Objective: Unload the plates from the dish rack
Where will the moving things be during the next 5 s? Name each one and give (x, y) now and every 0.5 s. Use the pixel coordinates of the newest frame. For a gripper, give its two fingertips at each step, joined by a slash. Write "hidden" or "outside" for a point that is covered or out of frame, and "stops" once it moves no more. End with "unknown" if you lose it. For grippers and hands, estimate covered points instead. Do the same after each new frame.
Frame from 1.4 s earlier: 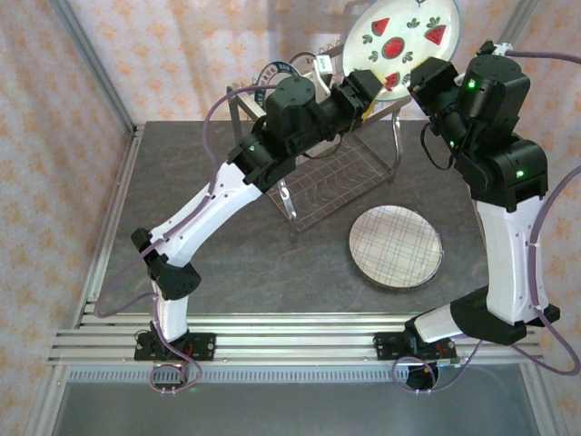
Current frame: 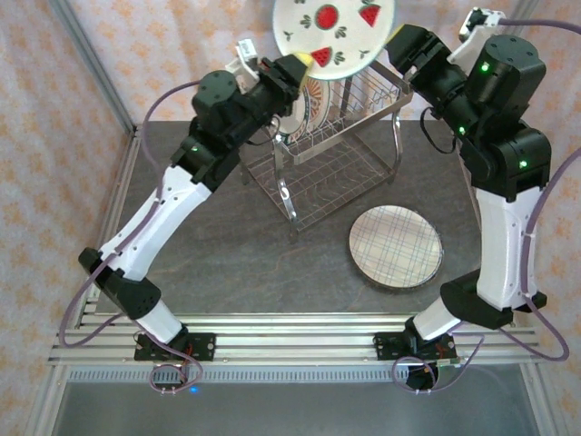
white watermelon-pattern plate: (333, 20) (275, 76) (217, 132) (192, 189) (207, 225) (212, 235) (214, 236) stops
robot's left gripper: (306, 58)/(306, 57) (204, 67)/(203, 66) (176, 155)/(176, 154) (183, 218)/(183, 217) (198, 249)/(198, 248) (203, 254)/(203, 253) (206, 257)/(206, 256) (205, 267)/(208, 258) (200, 273)/(206, 255) (177, 230)/(187, 202) (211, 132)/(230, 114)
robot's right gripper: (395, 34)/(414, 51) (327, 48)/(349, 49) (267, 110)/(286, 91) (259, 135)/(275, 111) (265, 141)/(281, 117) (264, 146)/(279, 122) (264, 147)/(279, 123) (263, 148)/(279, 124) (271, 138)/(290, 115) (318, 69)/(348, 62) (317, 77)/(341, 75)

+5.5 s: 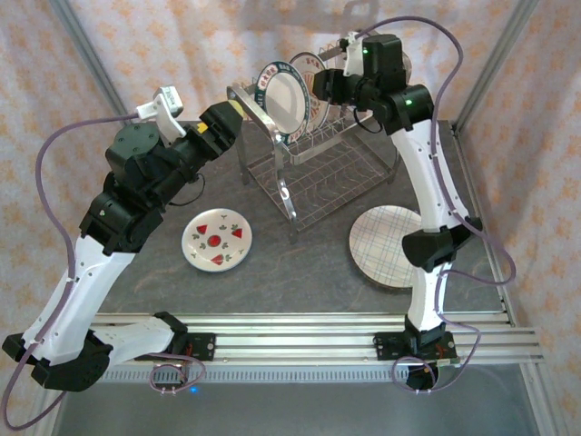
orange sunburst plate: (308, 93) (306, 89) (333, 63) (341, 51) (325, 59) (302, 57) (209, 115) (198, 173) (212, 228) (214, 233) (216, 236)
robot's left gripper: (218, 120)/(236, 105) (217, 118)/(235, 103) (232, 119)/(248, 103) (298, 118)/(312, 97) (310, 105)/(317, 90) (294, 90)/(294, 89) (192, 141)/(192, 140) (202, 222)/(203, 222) (210, 246)/(210, 246) (214, 249)/(214, 249) (215, 255)/(215, 254)
robot's right gripper: (315, 83)/(326, 84) (319, 80)/(322, 81) (346, 56)/(349, 56) (375, 39)/(378, 40) (349, 55)/(351, 56) (334, 50)/(348, 59) (310, 87)/(333, 82) (286, 112)/(307, 94) (281, 130)/(299, 112) stops

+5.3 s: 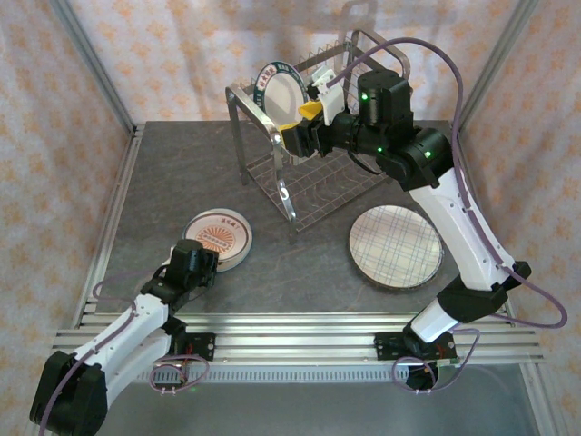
green-rimmed white plate: (281, 103) (281, 103) (281, 103) (287, 92) (302, 66) (317, 40) (312, 37) (296, 51) (271, 75) (215, 149) (201, 194)
robot's left gripper: (216, 256)/(216, 255) (215, 265)/(218, 252) (214, 268)/(219, 249) (208, 232)/(216, 208) (206, 152)/(214, 129) (258, 116)/(270, 96) (276, 109)/(288, 91) (260, 105)/(268, 85) (263, 94)/(263, 93) (194, 178)/(194, 177) (204, 237)/(204, 236)
robot's right gripper: (280, 130)/(299, 112) (290, 104)/(316, 89) (293, 77)/(320, 74) (291, 91)/(301, 90) (301, 82)/(303, 82) (344, 34)/(345, 34) (345, 33)/(347, 34) (331, 49)/(332, 50) (310, 54)/(322, 62) (296, 126)/(317, 115) (285, 172)/(302, 152)

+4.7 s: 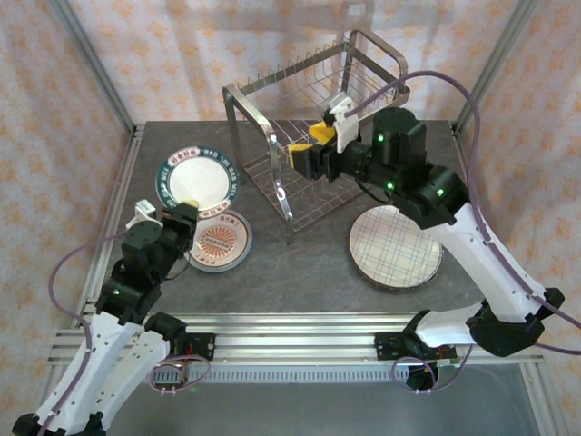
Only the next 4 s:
green-rimmed white plate: (197, 183) (204, 201) (212, 220) (219, 238) stops
robot's left gripper: (194, 204)/(194, 204) (206, 248)/(207, 247) (212, 255)/(212, 254) (215, 257)/(218, 243) (207, 257)/(217, 227) (181, 219)/(205, 193) (148, 217)/(177, 195) (157, 220)/(188, 210) (167, 211)/(198, 204)
robot's right gripper: (290, 148)/(310, 132) (286, 174)/(302, 153) (287, 174)/(304, 152) (291, 170)/(310, 150) (359, 149)/(402, 152) (419, 210)/(455, 227) (400, 219)/(433, 229) (388, 205)/(419, 210) (390, 200)/(420, 206)

